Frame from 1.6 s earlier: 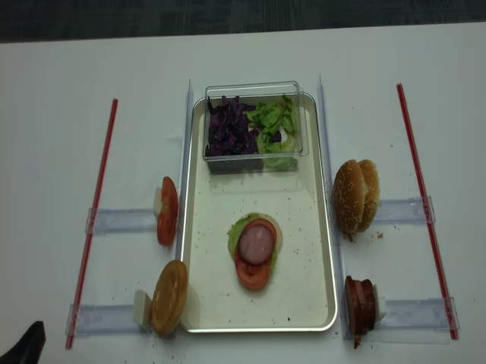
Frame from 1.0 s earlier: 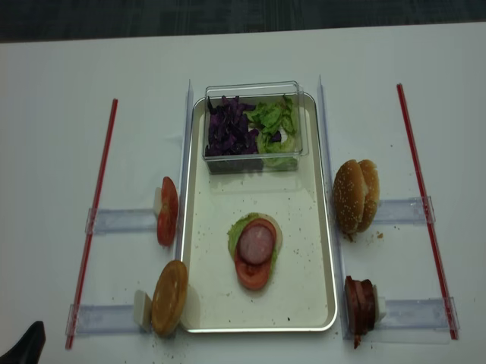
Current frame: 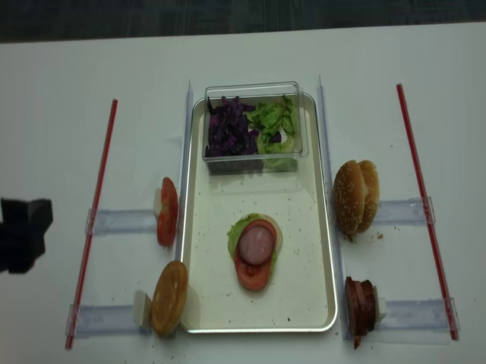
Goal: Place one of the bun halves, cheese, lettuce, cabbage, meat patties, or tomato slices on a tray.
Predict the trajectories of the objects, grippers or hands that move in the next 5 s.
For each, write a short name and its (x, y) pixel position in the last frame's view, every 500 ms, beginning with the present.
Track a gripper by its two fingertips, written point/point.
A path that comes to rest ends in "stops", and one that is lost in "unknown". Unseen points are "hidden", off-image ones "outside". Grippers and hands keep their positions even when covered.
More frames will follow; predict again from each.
black robot gripper: (2, 199)/(49, 200) (43, 151)/(84, 153) (74, 122)/(112, 125) (92, 125)/(129, 126) (101, 128)/(138, 128) (136, 122)/(169, 127) (175, 115)/(204, 125) (207, 113)/(233, 127) (217, 119)/(241, 133) (217, 106)/(241, 118) (218, 109)/(243, 121)

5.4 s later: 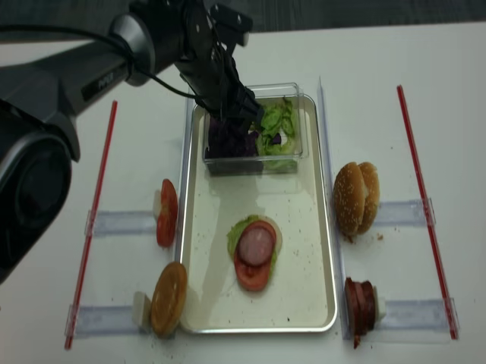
purple cabbage shreds: (230, 127) (230, 130) (230, 131) (230, 132) (230, 132) (228, 127) (225, 118) (223, 117) (222, 132) (221, 126) (233, 128)
black robot gripper: (220, 123)/(244, 136) (224, 127)/(244, 139) (226, 129)/(241, 138) (229, 132)/(237, 137) (229, 131)/(234, 135) (227, 125)/(233, 128) (225, 114)/(231, 117) (224, 112)/(229, 115) (225, 126)/(231, 129) (226, 120)/(232, 123) (240, 122)/(245, 125)

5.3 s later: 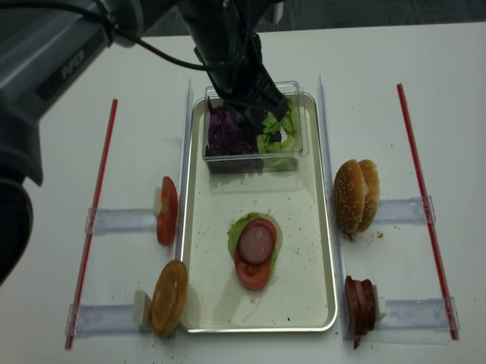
purple cabbage shreds: (241, 130) (252, 164) (245, 209) (238, 238) (241, 234) (244, 234) (246, 236) (245, 241) stops
black robot gripper: (248, 124)/(254, 127) (262, 160)/(268, 163) (255, 206)/(261, 209) (248, 236)/(254, 239) (251, 233)/(256, 236) (253, 233)/(258, 236) (254, 236)/(259, 239) (253, 241)/(259, 244) (252, 243)/(259, 247) (251, 243)/(261, 249) (247, 240)/(263, 253)

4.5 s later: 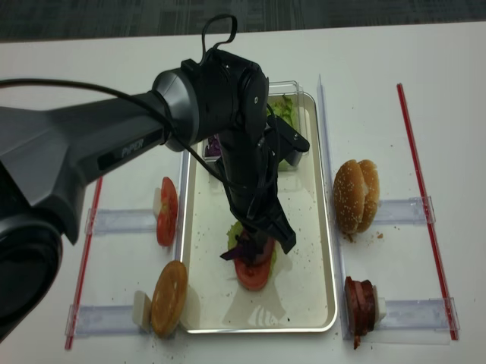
black robot gripper: (251, 243)/(260, 249) (247, 240)/(263, 253) (243, 238)/(266, 257) (239, 237)/(267, 263) (243, 221)/(273, 251) (255, 194)/(283, 223) (260, 182)/(288, 212) (228, 149)/(259, 172) (178, 113)/(212, 131) (133, 99)/(170, 113) (99, 94)/(138, 103)

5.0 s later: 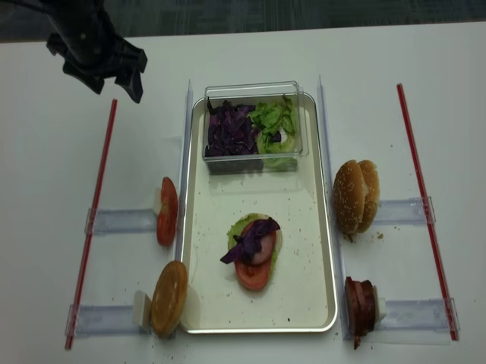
black robot gripper: (99, 94)/(138, 103) (94, 93)/(134, 104) (87, 81)/(128, 93) (74, 93)/(118, 105) (53, 155)/(101, 165) (25, 240)/(77, 247) (3, 312)/(51, 315) (2, 320)/(48, 320) (1, 328)/(45, 325) (0, 334)/(43, 329) (0, 334)/(43, 328)

